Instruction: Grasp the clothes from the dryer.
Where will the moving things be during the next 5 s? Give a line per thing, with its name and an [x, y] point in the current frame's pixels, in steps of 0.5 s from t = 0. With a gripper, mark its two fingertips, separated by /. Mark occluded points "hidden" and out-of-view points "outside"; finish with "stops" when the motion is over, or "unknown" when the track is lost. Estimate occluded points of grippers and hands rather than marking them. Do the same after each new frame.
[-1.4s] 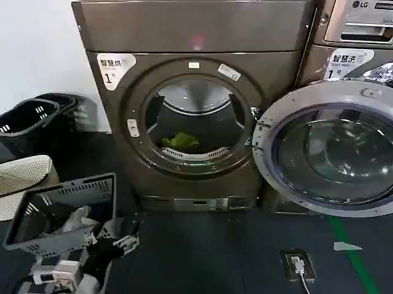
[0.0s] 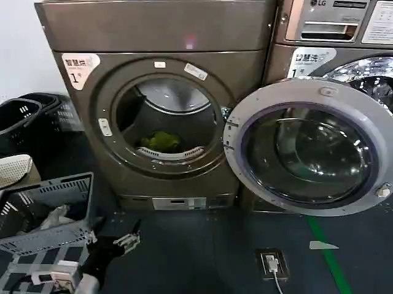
yellow-green cloth: [160, 142] [158, 144] [156, 146] [154, 148] [150, 154] [147, 160] [145, 167] stops
robot's left gripper: [110, 218]/[136, 219] [113, 217]/[139, 219] [113, 217]/[139, 218] [113, 217]/[140, 218] [114, 216]/[140, 218] [115, 216]/[141, 218] [116, 215]/[142, 217] [128, 202]/[152, 204] [138, 179]/[161, 181] [150, 163]/[170, 165] [158, 149]/[177, 150]

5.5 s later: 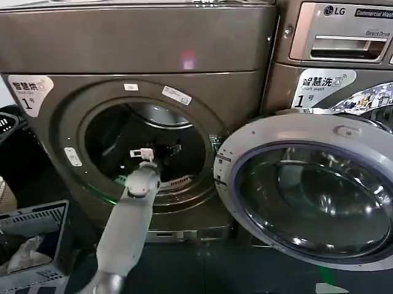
robot's left gripper: [160, 137]/[178, 138] [163, 128]/[180, 129] [165, 130]/[181, 132] [177, 134]/[190, 141] [184, 144]/[192, 157] [181, 152]/[183, 168] [168, 154]/[166, 170] [159, 156]/[153, 171] [151, 161]/[144, 175] [148, 166]/[141, 181] [146, 171]/[139, 185]

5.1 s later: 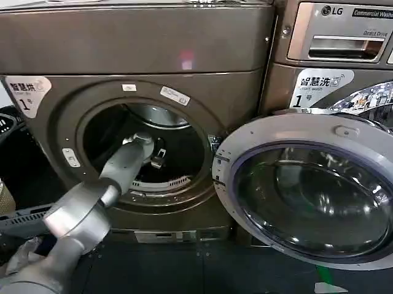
yellow-green cloth: [146, 167] [146, 167] [147, 168] [150, 168] [165, 162] [174, 151] [175, 139] [162, 131] [154, 135] [151, 137] [150, 137]
robot's left gripper: [144, 175]/[140, 184] [143, 181]/[143, 181] [144, 181]/[144, 181] [151, 175]/[151, 175] [166, 161]/[166, 161] [176, 147]/[176, 147] [176, 130]/[176, 130] [159, 124]/[159, 124] [153, 131]/[153, 131] [151, 133]/[151, 133] [149, 132]/[149, 132]

